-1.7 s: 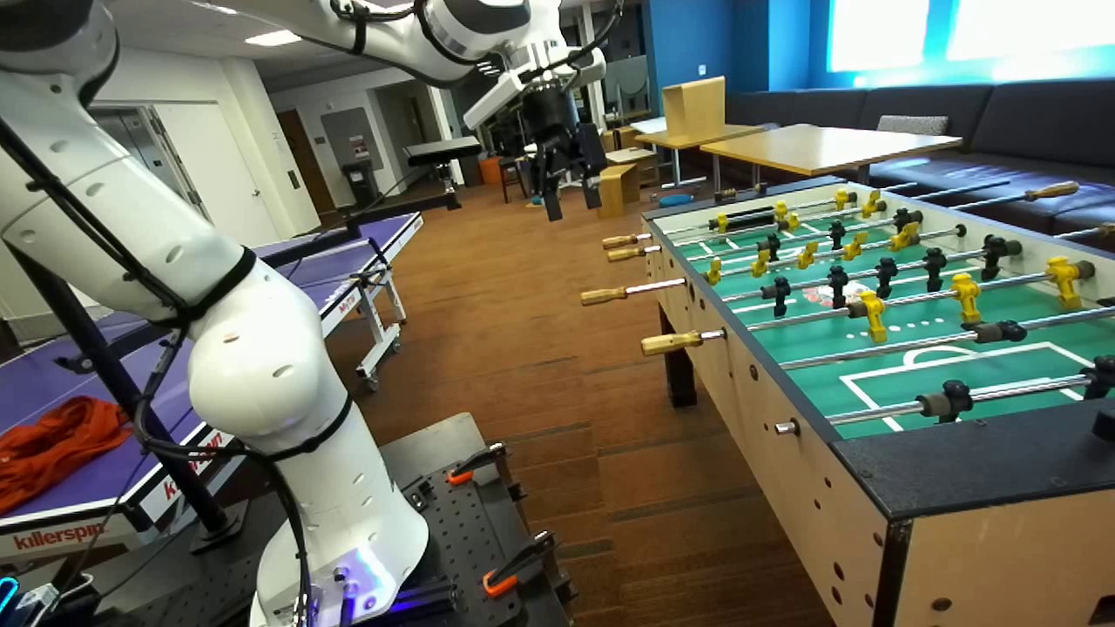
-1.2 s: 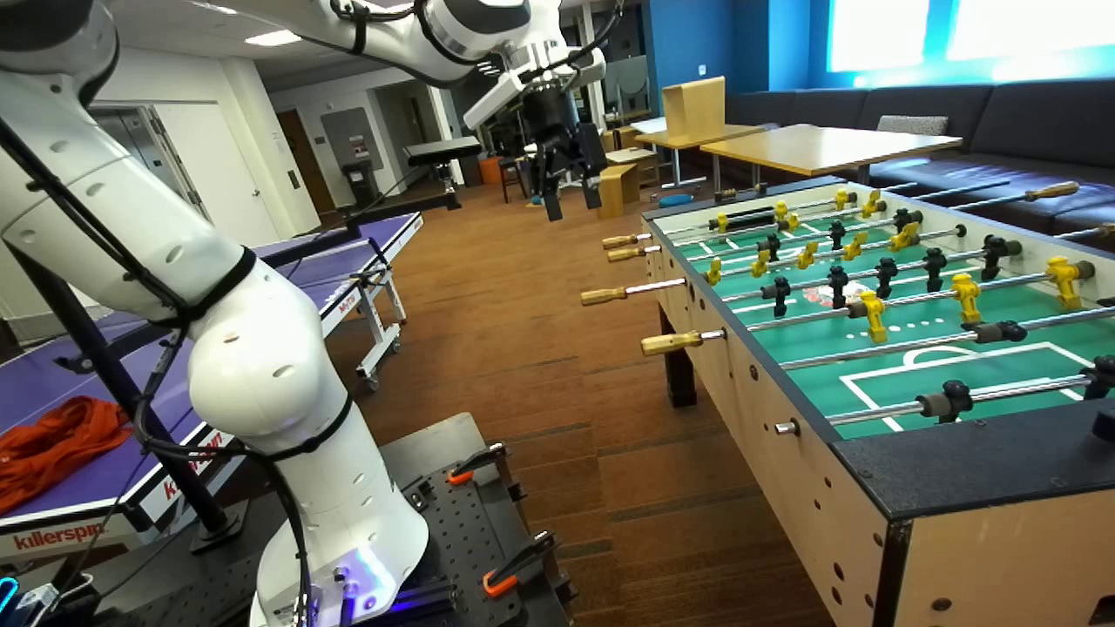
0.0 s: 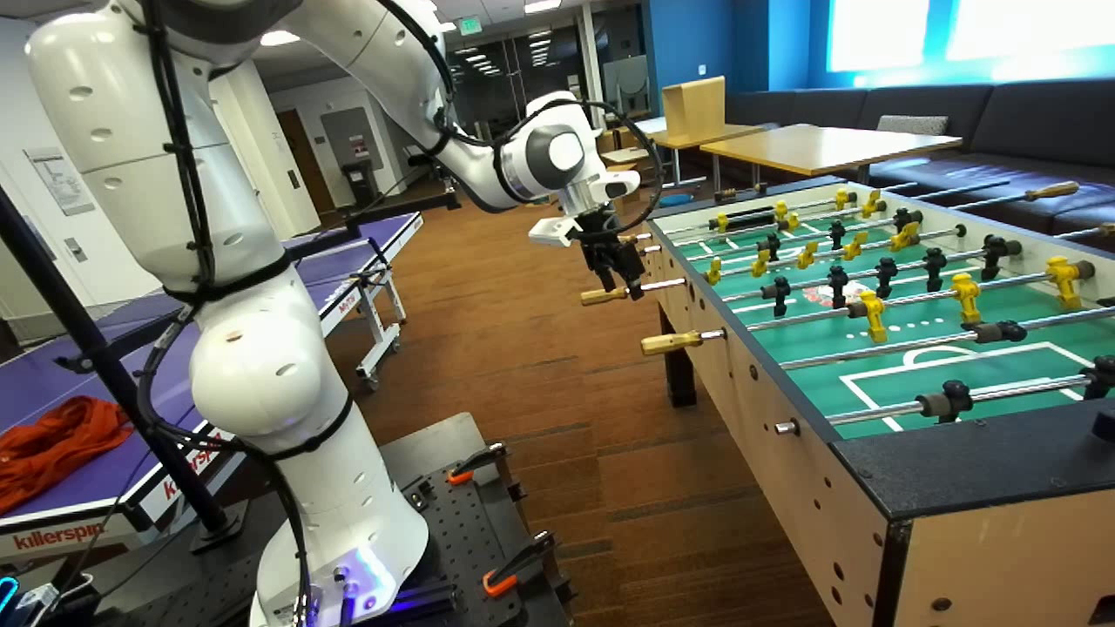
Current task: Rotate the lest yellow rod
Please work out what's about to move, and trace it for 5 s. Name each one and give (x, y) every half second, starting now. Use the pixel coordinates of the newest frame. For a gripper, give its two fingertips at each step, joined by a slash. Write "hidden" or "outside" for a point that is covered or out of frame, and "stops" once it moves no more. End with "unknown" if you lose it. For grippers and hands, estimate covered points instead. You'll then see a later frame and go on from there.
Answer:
gripper: (639, 296)/(613, 289) (625, 310)/(598, 313) (614, 326)/(588, 342) (633, 338)/(609, 367) (648, 339)/(630, 375) (646, 331)/(632, 369) (626, 330)/(624, 369) (628, 338)/(626, 376) (630, 339)/(632, 376) (636, 339)/(641, 376) (644, 335)/(649, 371)

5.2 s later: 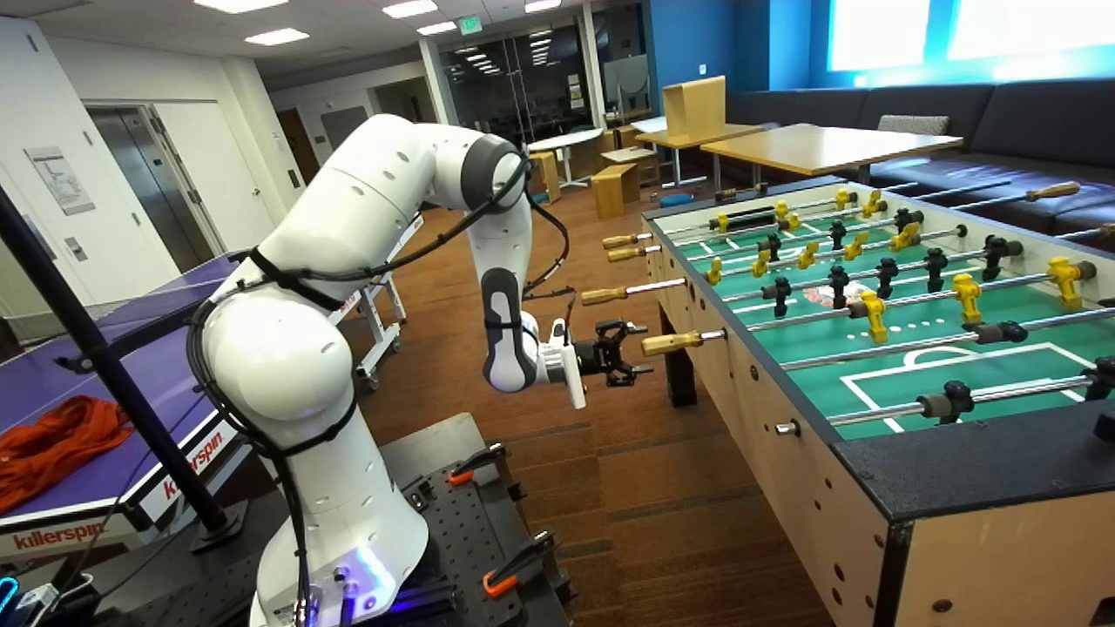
gripper: (647, 331)/(652, 368) (653, 328)/(657, 358) (657, 339)/(659, 354) (656, 338)/(658, 355) (655, 338)/(658, 355) (655, 340)/(659, 354) (656, 342)/(659, 351) (657, 345)/(659, 348) stops

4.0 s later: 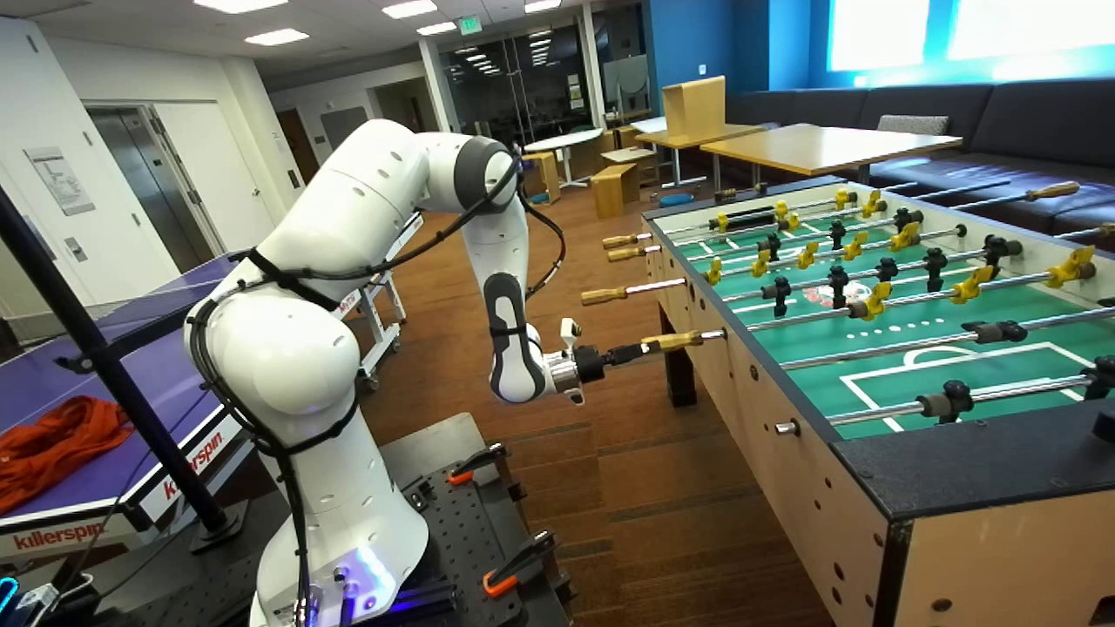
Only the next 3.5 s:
gripper: (657, 347)/(659, 346) (657, 349)/(658, 344) (657, 352)/(656, 341) (657, 354)/(655, 339) (656, 355)/(654, 338) (656, 360)/(653, 337) (633, 373)/(635, 333) (624, 345)/(633, 308)

